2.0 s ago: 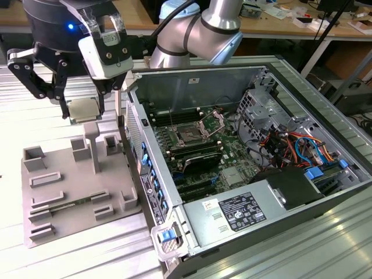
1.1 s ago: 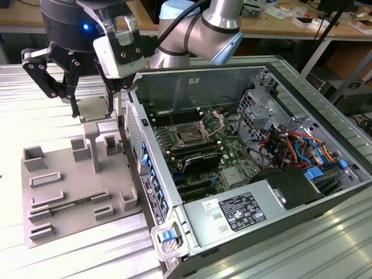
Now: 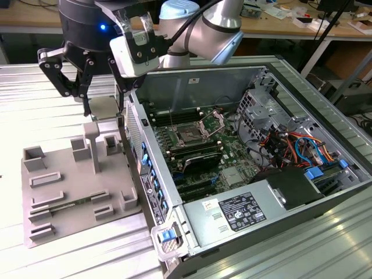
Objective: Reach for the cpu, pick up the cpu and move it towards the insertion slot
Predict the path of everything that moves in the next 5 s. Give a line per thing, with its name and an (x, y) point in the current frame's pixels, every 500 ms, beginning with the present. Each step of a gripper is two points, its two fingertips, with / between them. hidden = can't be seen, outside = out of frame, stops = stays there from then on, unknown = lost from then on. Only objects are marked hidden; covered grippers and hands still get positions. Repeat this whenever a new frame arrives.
silver square CPU: (105, 108) (109, 108) (113, 107) (118, 106) (123, 106) (130, 105) (137, 104) (142, 104) (147, 103) (151, 103) (155, 102)
gripper: (118, 105)/(89, 109) (121, 105)/(93, 109) (126, 104)/(98, 108) (130, 104)/(103, 108) (136, 103)/(109, 107) (142, 103)/(115, 107) (148, 102)/(123, 106) (153, 102)/(127, 105) (157, 101)/(132, 105) (161, 101)/(137, 104) (165, 100)/(141, 104)

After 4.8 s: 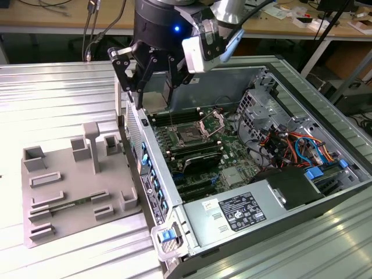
silver square CPU: (154, 102) (157, 102) (161, 102) (164, 101) (167, 101) (171, 100) (174, 100) (177, 100) (180, 100) (183, 100) (186, 101)
gripper: (164, 100)/(140, 104) (168, 100)/(144, 104) (171, 100)/(148, 103) (174, 99)/(151, 103) (177, 99)/(154, 103) (179, 99)/(156, 102) (183, 99)/(161, 102) (186, 99)/(164, 102) (189, 98)/(166, 102) (191, 98)/(170, 101) (193, 98)/(172, 101)

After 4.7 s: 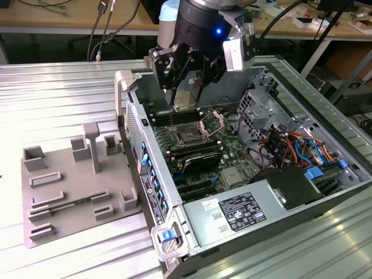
silver square CPU: (184, 101) (188, 102) (192, 103) (195, 104) (196, 105) (198, 106) (199, 107) (201, 108) (202, 109) stops
gripper: (192, 98)/(171, 101) (194, 98)/(172, 101) (203, 101)/(182, 104) (203, 102)/(183, 105) (204, 103)/(183, 106) (205, 104)/(185, 108) (207, 105)/(187, 109) (208, 106)/(188, 109) (209, 107)/(190, 110) stops

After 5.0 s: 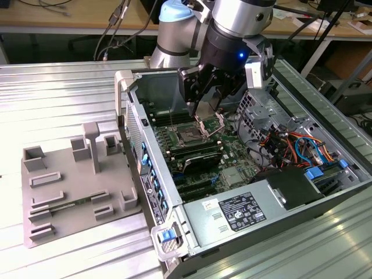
silver square CPU: (204, 110) (205, 111) (207, 111) (208, 112) (209, 112) (210, 112) (212, 113) (213, 113) stops
gripper: (211, 108)/(192, 112) (212, 109)/(193, 112) (213, 109)/(194, 112) (214, 109)/(196, 113) (215, 110)/(197, 113) (216, 110)/(198, 114) (217, 111)/(199, 114) (219, 111)/(201, 115) (219, 112)/(202, 115) stops

